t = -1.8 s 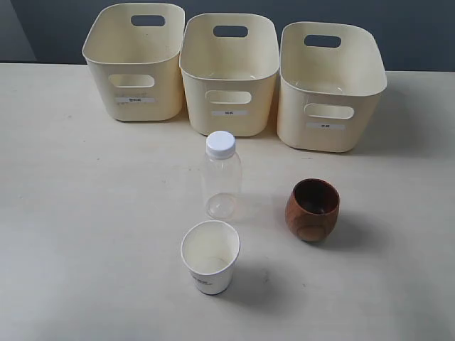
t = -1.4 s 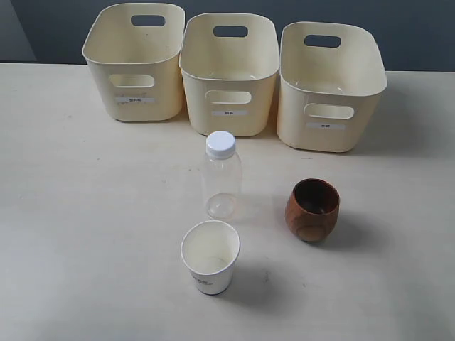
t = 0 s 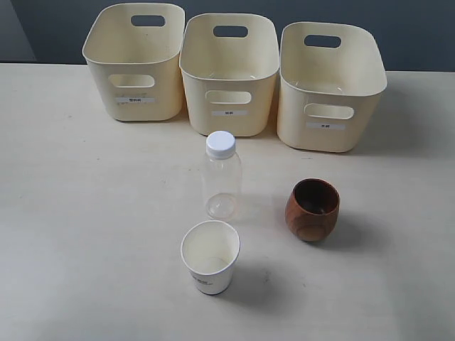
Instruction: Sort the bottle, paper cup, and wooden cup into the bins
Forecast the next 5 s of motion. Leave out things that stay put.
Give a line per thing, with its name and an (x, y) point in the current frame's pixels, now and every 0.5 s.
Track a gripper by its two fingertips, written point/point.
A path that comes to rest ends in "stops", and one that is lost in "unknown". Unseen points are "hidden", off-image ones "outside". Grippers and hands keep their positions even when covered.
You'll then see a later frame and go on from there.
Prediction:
robot's right gripper: outside outside outside (326, 47)/(326, 47) (304, 110)/(304, 110) (299, 180)/(299, 180) (299, 200)/(299, 200) (301, 205)/(301, 205) (288, 219)/(299, 205) (280, 226)/(306, 192) (292, 230)/(320, 198)

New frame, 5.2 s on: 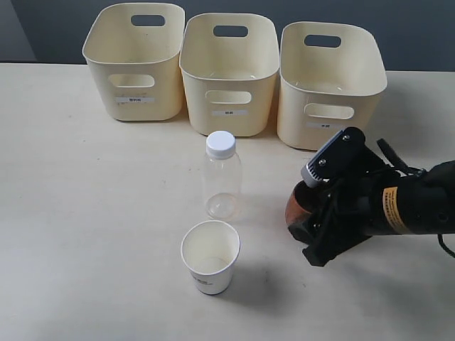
brown wooden cup: (312, 210) (318, 212) (311, 142) (317, 73) (323, 4) (322, 50) (321, 75) (321, 68) (319, 82) (315, 82) (297, 79)
robot's right gripper: (293, 232)/(321, 200) (305, 233)/(312, 223) (292, 152)/(297, 148) outside (305, 21)/(310, 18) (306, 74)/(310, 72) (304, 87)/(308, 85) (307, 78)/(310, 77) (304, 81)/(315, 75) (302, 81)/(322, 72) (261, 31)/(279, 18)

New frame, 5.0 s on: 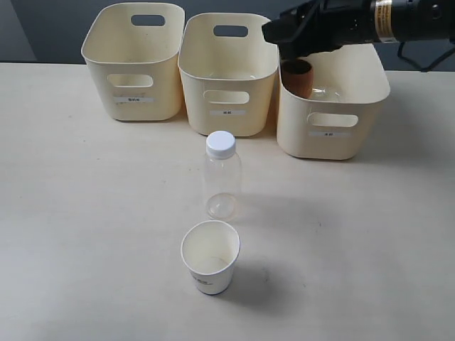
robot's right gripper: (261, 31)/(279, 18) (187, 106)/(212, 76) (197, 146)/(220, 119) (193, 155)/(217, 125) (196, 151)/(222, 120) (195, 144)/(222, 112) (197, 145)/(225, 112) (197, 152)/(224, 120) (199, 154)/(226, 123) (200, 157)/(227, 126) (204, 154)/(232, 123)

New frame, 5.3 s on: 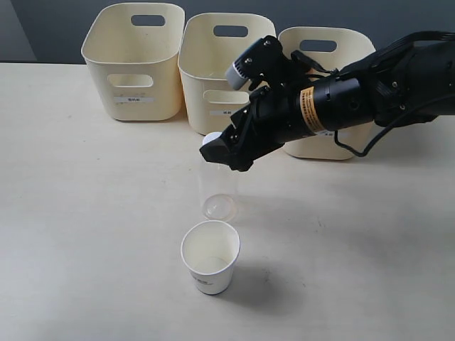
clear plastic bottle with white cap: (218, 177) (219, 177) (220, 175) (219, 171) (215, 158) (210, 138) (194, 72) (171, 15) (144, 10) (143, 20) (149, 35)
robot's right gripper: (204, 154)/(232, 122) (204, 154)/(232, 122) (205, 158)/(231, 126) (208, 152)/(224, 132) (203, 154)/(217, 133) (201, 120)/(217, 96) (189, 45)/(210, 18) outside outside outside (139, 19)/outside

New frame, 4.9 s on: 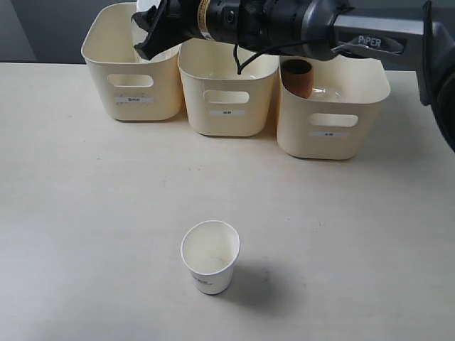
clear plastic bottle with white cap: (150, 33) (144, 47) (141, 43) hidden hidden (154, 65) (154, 65) hidden (154, 65) stops
robot's right gripper: (138, 18)/outside (145, 41)/(163, 22) (142, 34)/(162, 17) (134, 32)/(162, 11) (133, 31)/(162, 11) (103, 21)/outside outside (94, 100)/(126, 55) (155, 218)/(175, 170) (173, 261)/(191, 214) (179, 281)/(196, 236)

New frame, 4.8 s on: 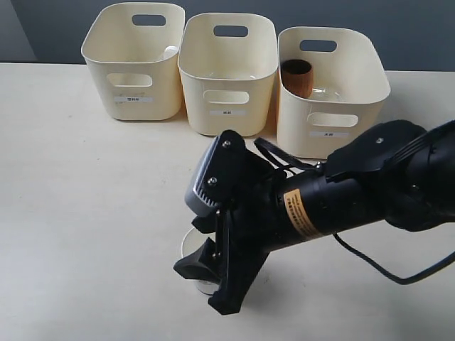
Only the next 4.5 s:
white paper cup: (210, 256) (210, 256) (210, 256) (217, 255) (221, 234) (206, 72) (231, 35) (252, 33) (257, 49) (239, 74)
robot's right gripper: (177, 274)/(194, 229) (182, 288)/(197, 243) (184, 295)/(199, 251) (196, 286)/(202, 268) (204, 253)/(204, 252) (188, 80)/(188, 80) (221, 3)/(221, 2) (238, 28)/(238, 28) (239, 51)/(239, 51) (228, 64)/(249, 52)

